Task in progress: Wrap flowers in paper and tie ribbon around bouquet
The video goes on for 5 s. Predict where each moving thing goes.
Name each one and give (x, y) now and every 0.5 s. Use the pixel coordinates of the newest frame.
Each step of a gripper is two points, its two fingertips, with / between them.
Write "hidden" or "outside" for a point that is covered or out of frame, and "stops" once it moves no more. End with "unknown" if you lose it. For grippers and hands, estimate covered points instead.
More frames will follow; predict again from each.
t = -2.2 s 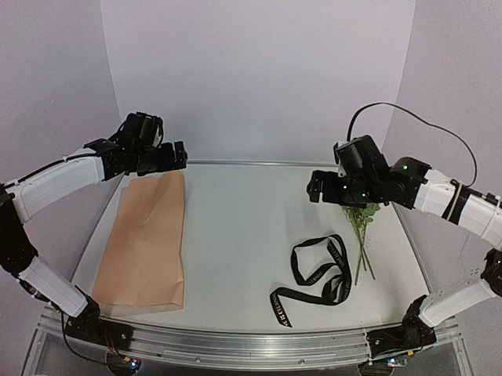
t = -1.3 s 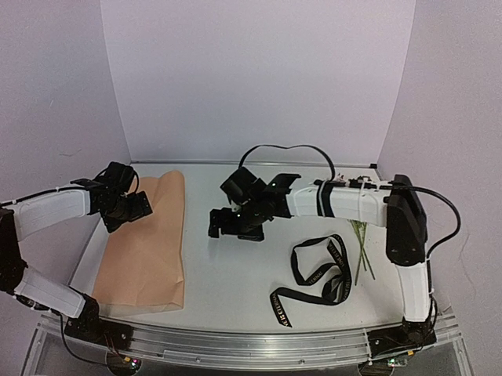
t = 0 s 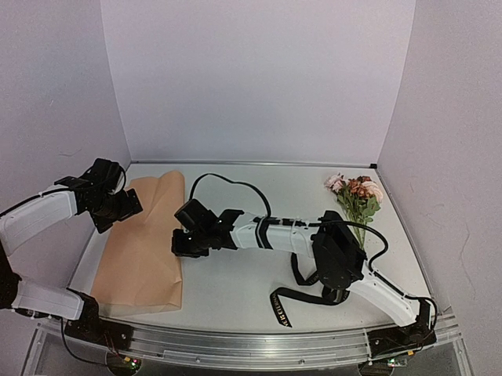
peach and beige wrapping paper: (144, 248) (154, 248) (190, 239) (197, 237) (197, 237) (196, 238) (196, 238) (196, 238) (196, 238) (196, 234) (195, 231)
left gripper: (100, 233)/(143, 210) (102, 234)/(144, 212) (107, 243)/(148, 219) (116, 275)/(154, 250) (121, 283)/(157, 258) (141, 276)/(160, 258) (142, 276)/(160, 258) (142, 274)/(161, 256) (142, 271)/(161, 253) (141, 269)/(158, 249) (140, 267)/(156, 244)
right gripper: (176, 255)/(173, 251) (188, 258)/(187, 254) (221, 245)/(219, 242) (228, 248)/(227, 245) (231, 247)/(230, 244) (228, 242)/(224, 237) (208, 291)/(191, 269) (189, 296)/(179, 280) (170, 302)/(166, 290) (163, 299)/(161, 286) (160, 294)/(160, 279)

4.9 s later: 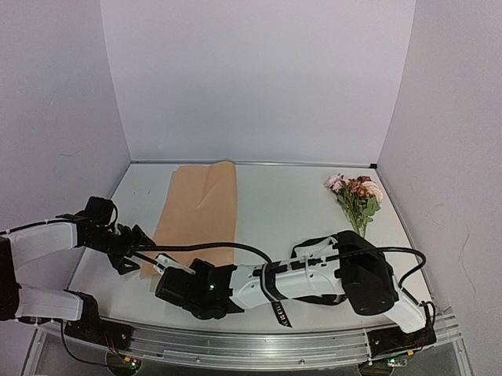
peach and beige wrapping paper: (195, 231) (195, 231) (185, 226) (170, 220) (167, 224) (186, 226) (195, 230) (202, 233) stops
left gripper: (140, 268)/(155, 246) (140, 263)/(158, 237) (151, 240)/(165, 219) (169, 203)/(174, 195) (213, 215)/(214, 211) (249, 233)/(250, 229) (255, 220)/(259, 215) (213, 204)/(227, 197) (237, 216)/(248, 209) (241, 229)/(251, 222) (241, 229)/(252, 221)
right gripper: (160, 296)/(159, 280) (162, 289)/(161, 274) (183, 264)/(181, 250) (216, 228)/(213, 214) (252, 221)/(249, 209) (271, 220)/(268, 212) (283, 217)/(279, 212) (274, 230)/(268, 226) (282, 248)/(278, 244) (289, 258)/(284, 255) (302, 266)/(298, 262)

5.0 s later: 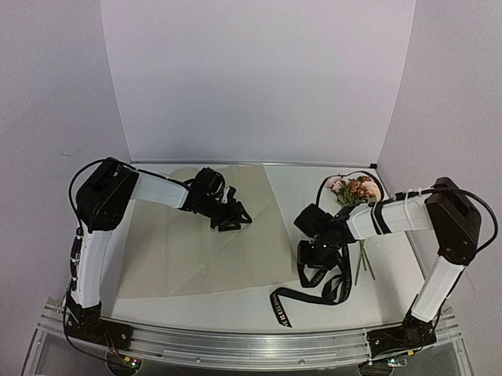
peach and beige wrapping paper: (205, 233) (205, 233) (205, 233) (205, 233) (205, 232) (209, 226) (209, 227) (207, 233) (204, 239) stops
left gripper: (241, 229)/(252, 221) (224, 206)/(235, 197) (199, 243)/(211, 233) (170, 255)/(185, 246) (156, 246)/(170, 237) (160, 213)/(173, 204) (185, 210)/(202, 204) (196, 229)/(213, 226) (206, 249)/(224, 248) (212, 258)/(230, 259) (207, 245)/(225, 244)
right gripper: (302, 266)/(298, 262) (314, 262)/(310, 259) (272, 232)/(267, 228) (261, 232)/(257, 229) (264, 250)/(260, 247) (241, 275)/(236, 271) (271, 228)/(265, 224) (297, 223)/(292, 219) (322, 218)/(319, 215) (342, 218)/(337, 213) (350, 224)/(340, 218)

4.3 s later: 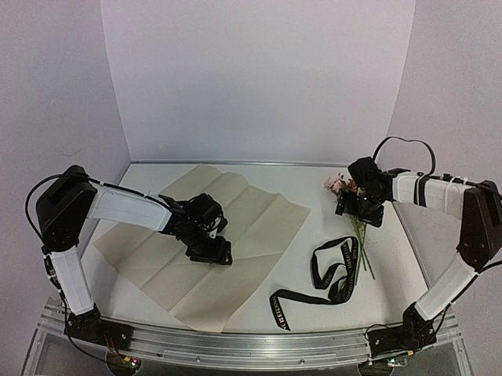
bunch of flowers: (358, 210) (358, 210) (358, 210) (358, 210) (353, 209) (351, 208) (351, 208) (363, 207) (344, 189) (317, 167) (305, 165)
black printed ribbon: (324, 280) (324, 280) (324, 280) (324, 280) (320, 280) (312, 280) (307, 280) (303, 278) stops
left gripper: (213, 262)/(231, 263) (209, 250)/(227, 249) (204, 237)/(222, 235) (201, 227)/(219, 224) (202, 226)/(218, 223) (202, 226)/(218, 223) (202, 226)/(218, 223) (202, 225)/(219, 222) (203, 219)/(220, 214) (205, 211)/(222, 205) (225, 224)/(242, 220)
right gripper: (340, 215)/(336, 211) (347, 222)/(339, 216) (355, 229)/(342, 221) (364, 237)/(343, 225) (360, 243)/(344, 230) (355, 236)/(339, 224) (351, 235)/(340, 227) (352, 233)/(347, 229) (337, 216)/(332, 213) (316, 195)/(312, 193) (306, 193)/(301, 191)

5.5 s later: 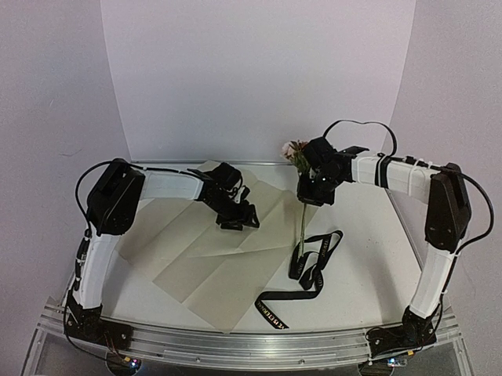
peach and beige wrapping paper: (212, 242) (227, 244) stops
bunch of flowers: (307, 175) (311, 178) (286, 163) (256, 175) (240, 185) stops
black printed ribbon: (302, 277) (305, 277) (305, 277) (305, 277) (305, 277) (305, 277) (305, 277) (305, 277) (306, 277) (314, 271) (330, 259)
left gripper: (242, 230)/(259, 226) (258, 232)/(275, 229) (237, 211)/(254, 206) (211, 219)/(227, 213) (197, 222)/(213, 216) (197, 221)/(213, 215) (198, 221)/(213, 214) (198, 220)/(213, 214) (198, 219)/(213, 213) (197, 217)/(213, 210) (197, 216)/(213, 209)
right gripper: (307, 204)/(302, 201) (313, 207)/(308, 205) (289, 193)/(284, 190) (258, 202)/(254, 199) (243, 206)/(235, 201) (261, 207)/(255, 203) (284, 223)/(278, 219) (309, 257)/(298, 249) (320, 268)/(313, 262) (343, 248)/(337, 244) (373, 210)/(368, 206)

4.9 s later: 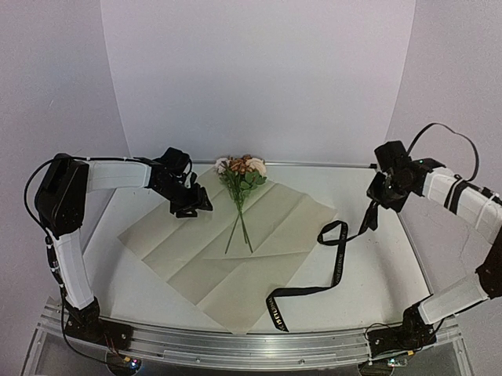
black printed ribbon: (330, 258) (329, 262) (328, 266) (326, 270) (340, 264) (352, 258) stops
left gripper: (197, 216)/(213, 209) (197, 216)/(213, 209) (197, 215)/(213, 208) (197, 215)/(213, 208) (181, 245)/(198, 234) (166, 273)/(184, 258) (149, 277)/(167, 258) (154, 276)/(168, 258) (161, 275)/(171, 259) (167, 267)/(173, 257) (173, 258)/(175, 254)
right gripper: (376, 203)/(372, 199) (362, 230)/(356, 225) (347, 257)/(340, 251) (333, 284)/(324, 277) (354, 263)/(341, 254) (374, 244)/(357, 233) (325, 242)/(319, 239) (309, 256)/(301, 251) (295, 271)/(285, 264) (287, 279)/(275, 271) (280, 287)/(266, 278)

